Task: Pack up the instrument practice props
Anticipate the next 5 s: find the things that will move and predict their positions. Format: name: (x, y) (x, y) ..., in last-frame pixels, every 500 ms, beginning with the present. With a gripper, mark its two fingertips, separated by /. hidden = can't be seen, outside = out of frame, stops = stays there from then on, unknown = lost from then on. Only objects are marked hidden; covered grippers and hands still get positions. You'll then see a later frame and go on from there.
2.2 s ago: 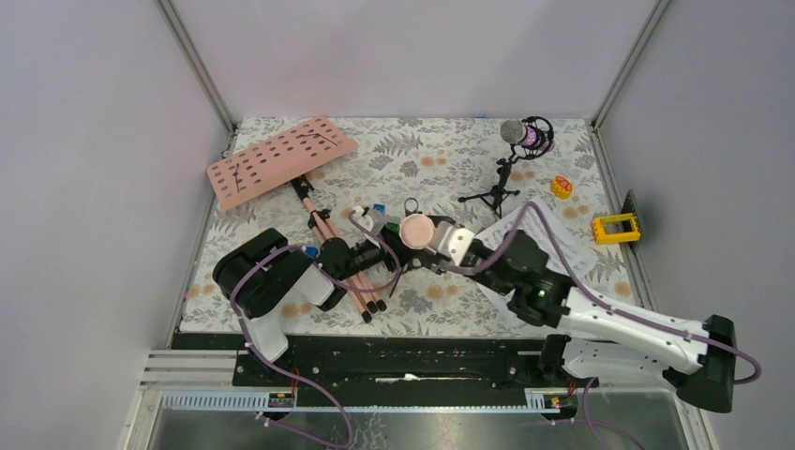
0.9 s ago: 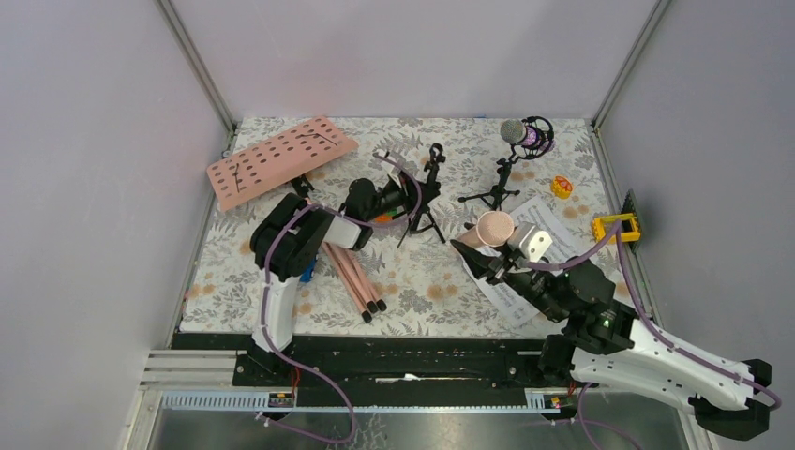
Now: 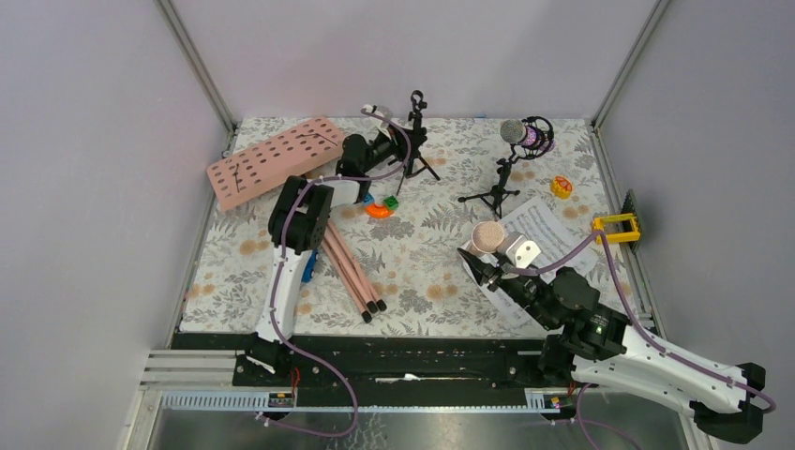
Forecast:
pink microphone: (482, 244) (479, 246) (464, 228) (424, 242) (392, 251) (379, 252) (371, 252) stops
black tripod stand with ring clip: (415, 142) (405, 158) stops
robot's left gripper: (422, 132)/(426, 136) (411, 145)/(428, 159) (400, 139)/(425, 154) (354, 178)/(387, 176) (293, 222)/(331, 220) (295, 230)/(334, 230) (294, 228)/(332, 228) (333, 219)/(368, 228) (375, 200)/(406, 219) (412, 184)/(440, 205) (467, 174)/(490, 200)
robot's right gripper: (458, 247)/(470, 235) (458, 249)/(470, 237) (451, 244)/(464, 236) (421, 250)/(433, 245) (383, 256)/(395, 254) (369, 252)/(391, 251) (391, 227)/(419, 222) (486, 201)/(519, 210) (502, 186)/(544, 175) (505, 169)/(546, 151) (522, 148)/(567, 129)

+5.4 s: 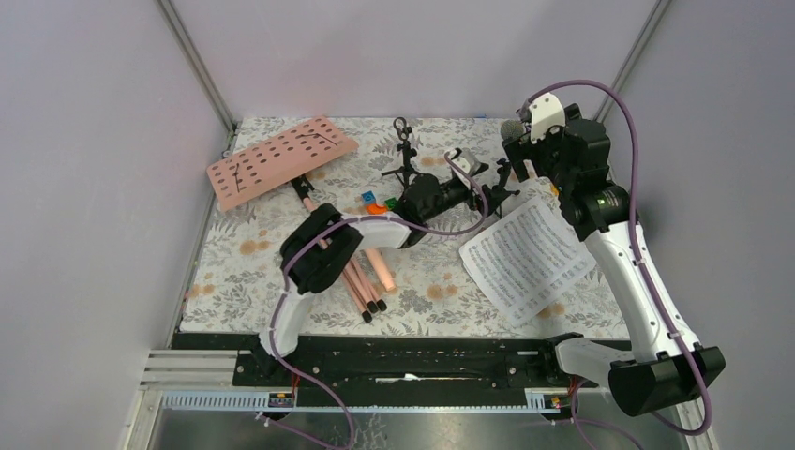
purple glitter microphone: (525, 135) (516, 144) (505, 155) (488, 172) (472, 191) (455, 204) (423, 207) (400, 213) (459, 193) (490, 217) (514, 226)
black tripod stand with shock mount: (507, 172) (500, 180) (493, 190) (478, 207) (462, 227) (452, 239) (452, 237) (453, 239) (478, 220) (490, 163) (491, 163)
sheet music page: (528, 260) (532, 265) (536, 271) stops
robot's left gripper: (488, 166)/(509, 191) (503, 166)/(522, 183) (504, 180)/(512, 189) (471, 210)/(479, 220) (457, 232)/(463, 243) (457, 234)/(462, 246) (457, 232)/(462, 244) (461, 236)/(467, 247) (480, 220)/(485, 231) (493, 164)/(500, 173) (477, 179)/(493, 199)
robot's right gripper: (518, 152)/(559, 131) (537, 155)/(585, 135) (527, 178)/(571, 154) (498, 199)/(532, 167) (467, 228)/(484, 189) (446, 212)/(452, 191) (414, 210)/(418, 189) (381, 222)/(383, 200) (432, 191)/(446, 169) (470, 216)/(486, 197) (497, 213)/(516, 199)

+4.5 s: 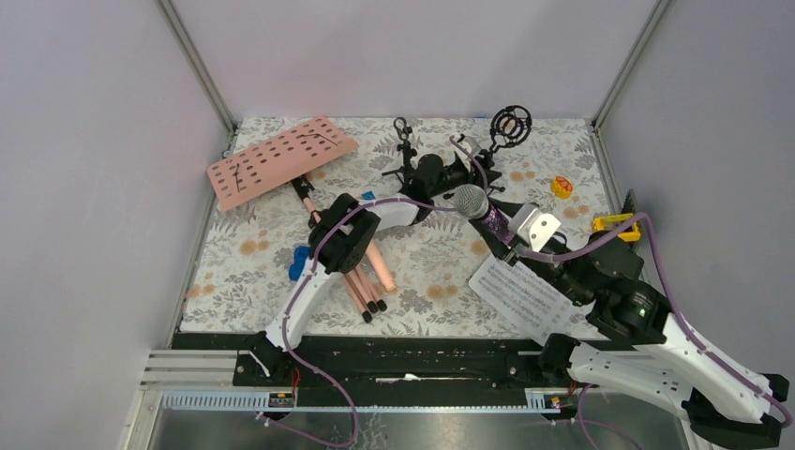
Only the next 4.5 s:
purple glitter microphone: (491, 218) (514, 226) (520, 232) (457, 257) (418, 259) (398, 248) stops
robot's left gripper: (494, 164)/(500, 173) (476, 179)/(493, 199) (460, 183)/(478, 203) (372, 229)/(402, 237) (293, 234)/(331, 235) (289, 241)/(329, 242) (293, 241)/(332, 243) (290, 239)/(329, 237) stops
robot's right gripper: (471, 217)/(486, 198) (497, 213)/(516, 199) (509, 205)/(529, 200) (438, 233)/(455, 225) (397, 245)/(411, 237) (373, 227)/(386, 220) (373, 230)/(397, 217) (407, 224)/(441, 210) (480, 238)/(518, 231) (482, 250)/(520, 246)

